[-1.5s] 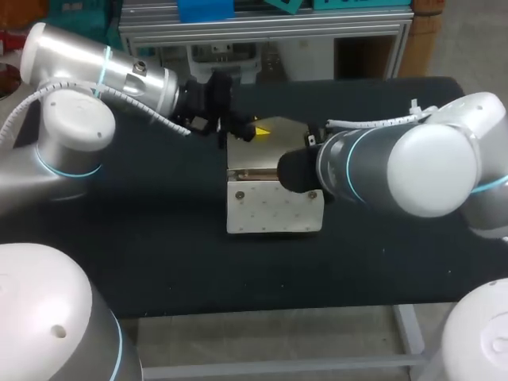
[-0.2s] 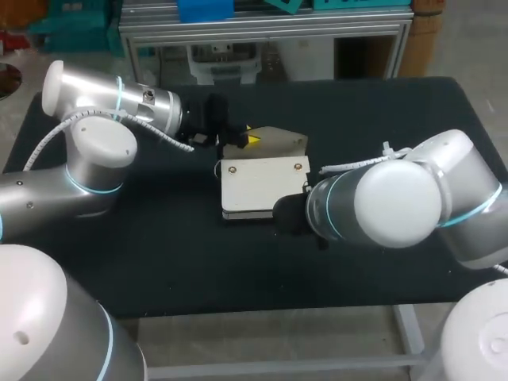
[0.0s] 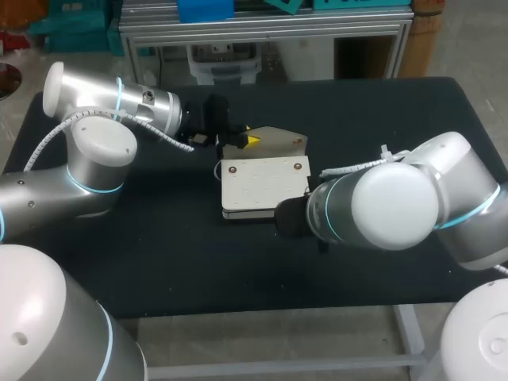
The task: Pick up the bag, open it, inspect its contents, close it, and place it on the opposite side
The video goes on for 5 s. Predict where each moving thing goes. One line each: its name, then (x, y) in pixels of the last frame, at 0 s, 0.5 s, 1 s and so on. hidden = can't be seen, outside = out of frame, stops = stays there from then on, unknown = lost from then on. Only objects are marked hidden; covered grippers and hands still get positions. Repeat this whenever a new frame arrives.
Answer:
white flap handbag: (265, 175) (265, 176) (266, 177) (266, 178) (267, 180) (268, 184) stops
robot's left gripper: (253, 137) (253, 140) (253, 140) (253, 143) (255, 144) (252, 151) (255, 155) (258, 167) (258, 163) (256, 158) (258, 171)
robot's right gripper: (305, 212) (302, 207) (295, 204) (295, 200) (295, 198) (295, 198) (299, 197) stops

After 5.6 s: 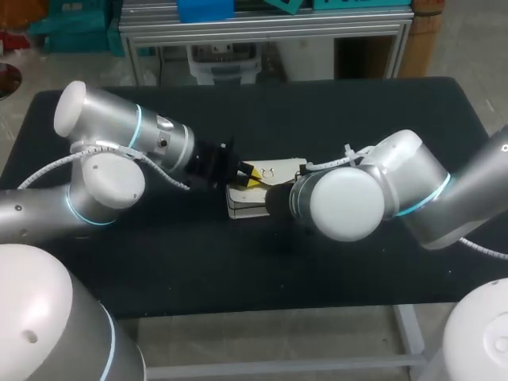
robot's left gripper: (255, 178) (259, 179) (258, 172) (260, 178) (255, 185) (255, 189) (254, 182) (256, 189) (254, 189) (253, 188) (255, 192)

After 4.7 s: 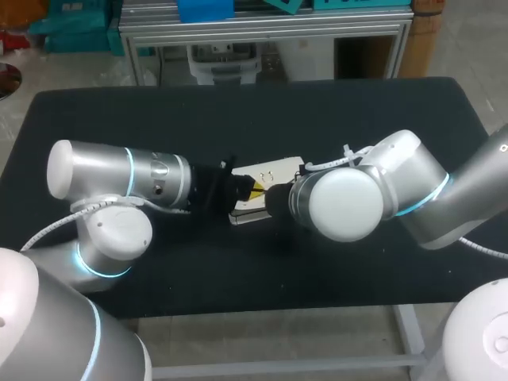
robot's left gripper: (258, 189) (253, 192) (255, 200) (255, 185) (254, 181) (244, 175) (239, 165) (234, 162) (229, 155) (223, 152) (219, 154)
robot's right gripper: (299, 196) (298, 196) (299, 196) (299, 195) (299, 195) (299, 197) (298, 196) (314, 174) (314, 153) (309, 138) (318, 132)

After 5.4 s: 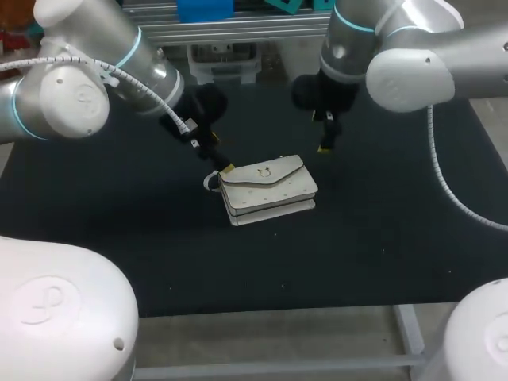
robot's left gripper: (221, 152) (226, 152) (221, 156) (214, 170) (212, 176) (218, 179) (222, 177) (223, 177) (227, 179) (227, 182) (228, 184)
robot's right gripper: (321, 131) (310, 114) (304, 118) (313, 128) (316, 133) (308, 142) (301, 152) (296, 160) (298, 167) (301, 171) (299, 179)

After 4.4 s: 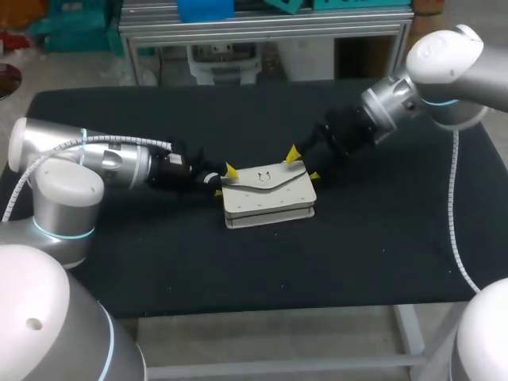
robot's left gripper: (228, 181) (227, 184) (228, 188) (226, 191) (229, 186) (227, 191) (229, 189) (227, 183) (229, 182) (226, 184) (225, 187)
robot's right gripper: (300, 169) (300, 178) (299, 182) (300, 185) (299, 177) (299, 182) (295, 177) (297, 173) (295, 173) (296, 173) (298, 176)

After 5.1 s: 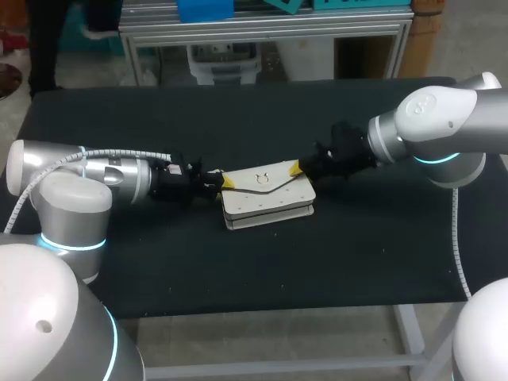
white flap handbag: (267, 194) (269, 196) (272, 197) (274, 198) (275, 197) (270, 191) (255, 180) (217, 162) (179, 145) (141, 134) (110, 127)
robot's left gripper: (226, 187) (228, 192) (228, 198) (235, 206) (238, 204) (229, 192) (225, 180) (190, 160) (139, 142) (100, 132) (67, 123)
robot's right gripper: (298, 175) (309, 171) (326, 168) (344, 156) (352, 149) (368, 136) (368, 136) (392, 115) (403, 104) (413, 99) (411, 96)

